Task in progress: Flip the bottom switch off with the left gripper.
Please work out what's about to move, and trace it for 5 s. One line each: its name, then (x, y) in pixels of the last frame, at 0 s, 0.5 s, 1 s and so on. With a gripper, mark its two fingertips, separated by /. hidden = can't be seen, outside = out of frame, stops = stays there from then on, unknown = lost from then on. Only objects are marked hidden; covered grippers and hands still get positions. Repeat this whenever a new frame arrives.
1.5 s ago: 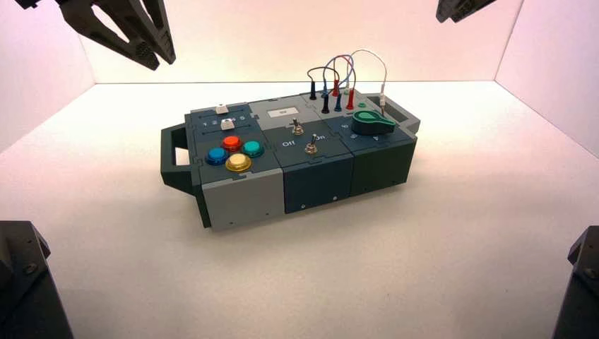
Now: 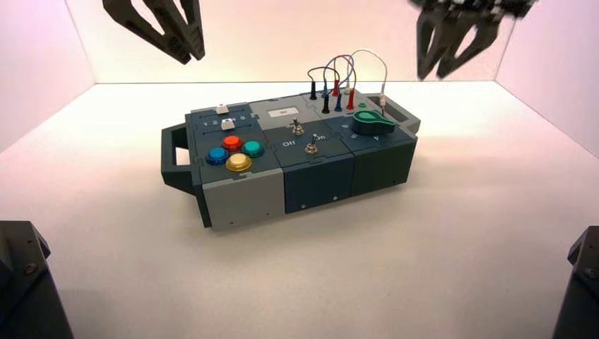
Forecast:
control box with buttons and wires: (288, 155) (288, 155) (288, 155) (288, 155) (286, 157) (285, 159) (283, 159) (278, 160) stops
metal toggle switch: (312, 145) (312, 145) (312, 145) (311, 146) (308, 149) (306, 150) (303, 151) (298, 152) stops
robot's left gripper: (165, 58)/(205, 47) (172, 52)/(210, 42) (176, 50)/(216, 39) (184, 57)/(223, 45) (243, 82)/(258, 77) (266, 111)/(267, 111) (292, 131)/(293, 131) (316, 134)/(316, 134) (318, 149)/(319, 149) (309, 146)/(309, 146) (304, 146)/(304, 146)
robot's right gripper: (417, 69)/(460, 69) (401, 94)/(441, 94) (392, 108)/(429, 106) (400, 118)/(419, 116) (403, 125)/(422, 123) (400, 128)/(419, 126) (399, 128)/(417, 126) (392, 129)/(411, 126) stops

